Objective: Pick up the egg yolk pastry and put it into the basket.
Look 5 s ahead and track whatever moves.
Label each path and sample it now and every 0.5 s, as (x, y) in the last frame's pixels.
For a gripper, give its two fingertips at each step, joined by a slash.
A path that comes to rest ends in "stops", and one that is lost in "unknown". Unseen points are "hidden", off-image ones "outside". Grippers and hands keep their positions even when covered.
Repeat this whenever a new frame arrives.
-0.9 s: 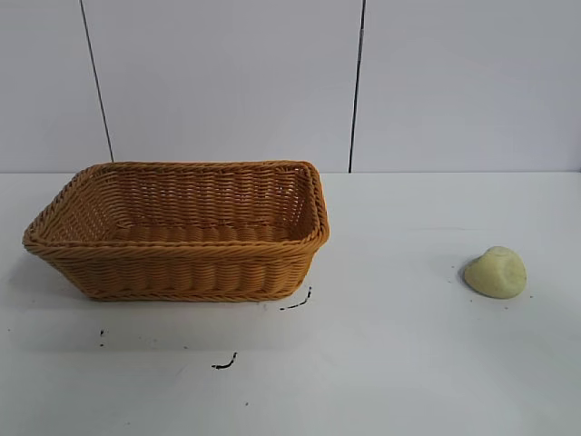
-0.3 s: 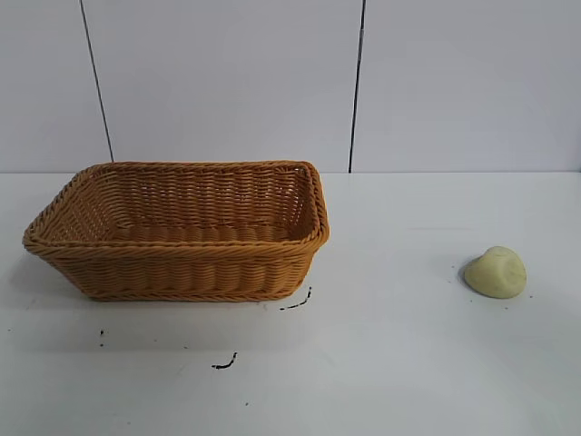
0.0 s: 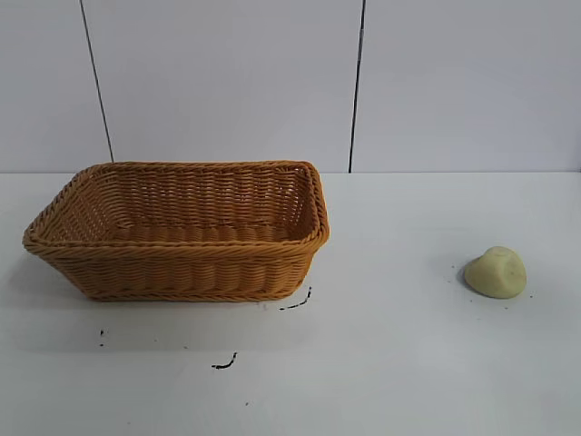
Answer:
pale yellow egg yolk pastry: (496, 272) (496, 272) (496, 272) (496, 272) (496, 272) (497, 272) (497, 266) (506, 226) (511, 144) (460, 104) (334, 116)
black robot gripper: outside outside (535, 158)/(579, 158) (493, 199)/(570, 199) (474, 263)/(551, 263) (474, 278)/(539, 277) (493, 274)/(519, 267) (501, 234)/(528, 225) (505, 152)/(533, 141) (454, 112)/(482, 99) (329, 126)/(355, 111)

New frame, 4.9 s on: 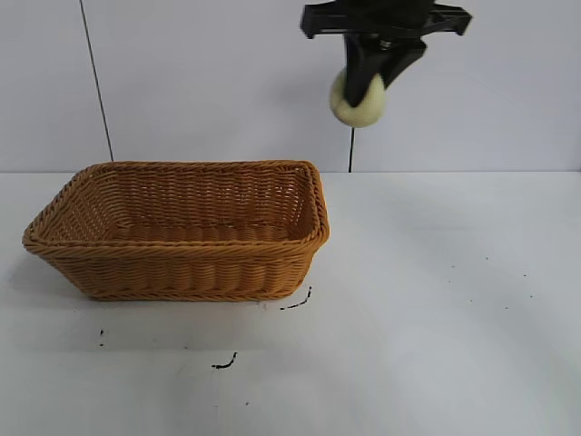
pale yellow egg yolk pastry: (358, 97) (261, 177) (218, 221) (218, 231) stops
black robot gripper: (352, 106)/(379, 91) (256, 188)/(279, 175) (207, 213)/(245, 201) (205, 162)/(267, 151) (307, 113)/(368, 107) (413, 109)/(483, 107) (468, 113)/(548, 113) (506, 87)/(567, 88) outside outside outside

